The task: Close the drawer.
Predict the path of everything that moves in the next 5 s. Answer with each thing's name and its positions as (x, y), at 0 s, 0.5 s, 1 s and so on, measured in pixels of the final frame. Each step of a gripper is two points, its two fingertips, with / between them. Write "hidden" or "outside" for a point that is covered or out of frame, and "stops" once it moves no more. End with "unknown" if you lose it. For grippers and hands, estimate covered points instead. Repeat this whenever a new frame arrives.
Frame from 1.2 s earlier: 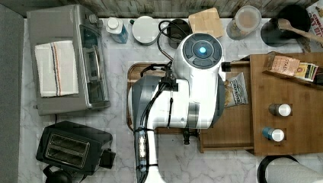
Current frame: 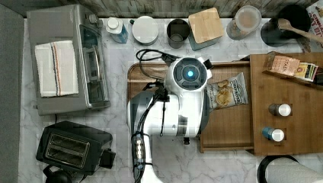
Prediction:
wooden drawer with black handle: (226, 107) (226, 107) (226, 107) (226, 107) (226, 107) (226, 107) (226, 107) (228, 107) (237, 107) (249, 106) (261, 106)
bag of potato chips: (225, 93) (225, 93) (225, 93) (225, 93) (225, 93) (225, 93) (225, 93) (228, 93) (236, 93) hidden hidden
gripper: (174, 88)/(170, 87) (174, 102)/(170, 102) (175, 100)/(170, 100) (168, 101)/(163, 101) (168, 109)/(164, 109) (166, 102)/(162, 103) (170, 105)/(166, 105) (179, 106)/(176, 106) (190, 104)/(186, 105) (207, 105)/(203, 105) (221, 103)/(217, 103)

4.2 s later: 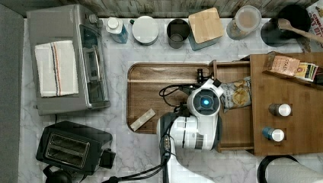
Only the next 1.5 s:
wooden drawer with black handle: (242, 107) (254, 106) (266, 106) (276, 106)
gripper: (197, 105)/(193, 105) (214, 104)/(210, 104) (228, 102)/(223, 103) (232, 101)/(228, 102)

